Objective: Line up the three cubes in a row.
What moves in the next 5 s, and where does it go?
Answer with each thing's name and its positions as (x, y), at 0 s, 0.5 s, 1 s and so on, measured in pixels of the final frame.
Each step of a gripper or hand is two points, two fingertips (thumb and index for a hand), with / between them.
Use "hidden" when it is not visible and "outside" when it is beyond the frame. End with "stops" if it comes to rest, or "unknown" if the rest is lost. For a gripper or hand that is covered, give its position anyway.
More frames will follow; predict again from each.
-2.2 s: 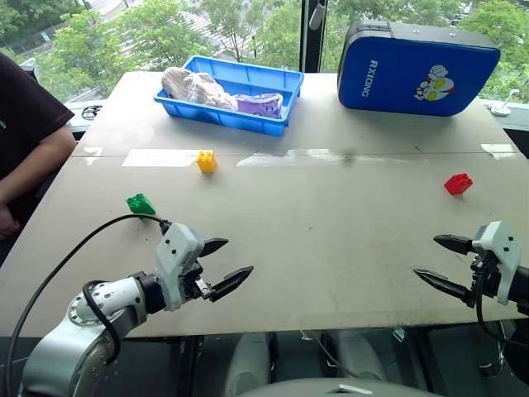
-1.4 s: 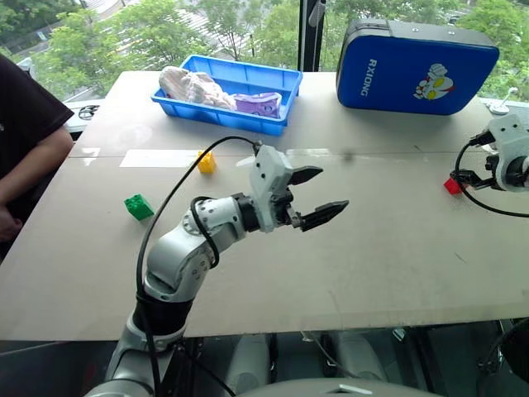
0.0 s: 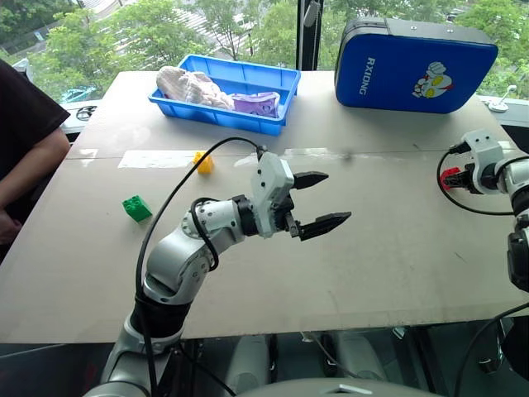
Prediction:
red toy brick: (451, 179) (408, 174) (353, 188) (326, 207) stops
left gripper: (329, 175)/(351, 213) (311, 179)/(334, 215) (270, 191)/(293, 224) (241, 207)/(263, 241) (242, 207)/(264, 242) (240, 204)/(263, 239) (214, 185)/(243, 209) (186, 155)/(218, 160) (164, 164)/(193, 162) (121, 190)/(154, 187) (133, 196)/(156, 193)
right gripper: (456, 172)/(443, 180) (413, 168)/(402, 178) (357, 179)/(349, 196) (330, 197)/(323, 216) (327, 199)/(322, 217) (321, 195)/(318, 219) (319, 173)/(315, 213) (335, 151)/(319, 199) (354, 160)/(330, 208) (347, 171)/(330, 223) (344, 174)/(331, 229)
human hand: (20, 225)/(12, 237) (20, 224)/(12, 236) (22, 223)/(14, 234) (22, 222)/(14, 233) (20, 224)/(12, 234) (20, 224)/(12, 235) (21, 221)/(13, 232) (23, 218)/(15, 229) (27, 216)/(19, 227) stops

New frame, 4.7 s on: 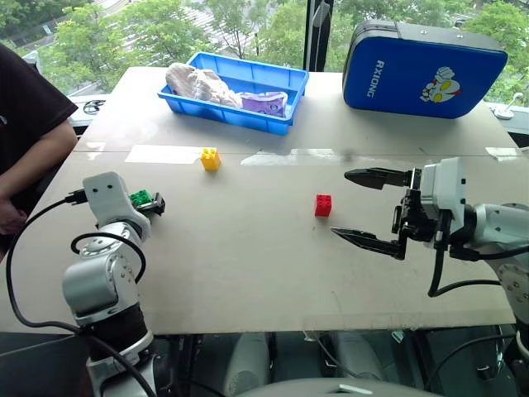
green toy brick: (144, 203) (145, 198) (264, 197) (276, 206) (280, 206) stops
yellow toy brick: (211, 159) (211, 159) (211, 159) (211, 159) (211, 159) (211, 159) (211, 159) (211, 159) (230, 183) (244, 201) (249, 208)
left gripper: (126, 196)/(160, 194) (137, 195)/(153, 192) (265, 186)/(270, 203) (278, 196)/(282, 213) (278, 187)/(282, 208) (274, 170)/(280, 197) (213, 155)/(238, 160) (202, 157)/(222, 159) (229, 181)/(240, 190) (244, 196)/(251, 212) (248, 201)/(254, 219)
right gripper: (344, 174)/(330, 228) (345, 174)/(331, 229) (360, 184)/(340, 232) (387, 209)/(365, 252) (395, 211)/(372, 253) (396, 210)/(372, 252) (386, 200)/(363, 243) (382, 198)/(361, 241) (382, 203)/(361, 246) (385, 210)/(365, 253) (388, 212)/(366, 256)

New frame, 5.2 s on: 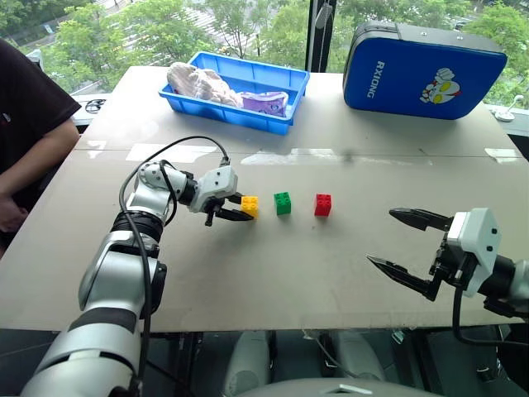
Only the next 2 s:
left gripper: (249, 201)/(254, 218) (246, 198)/(252, 215) (242, 189)/(247, 213) (225, 200)/(238, 225) (210, 217)/(233, 237)
right gripper: (388, 211)/(366, 256) (389, 213)/(367, 257) (389, 214)/(367, 258) (403, 216)/(379, 257) (417, 218)/(391, 256)

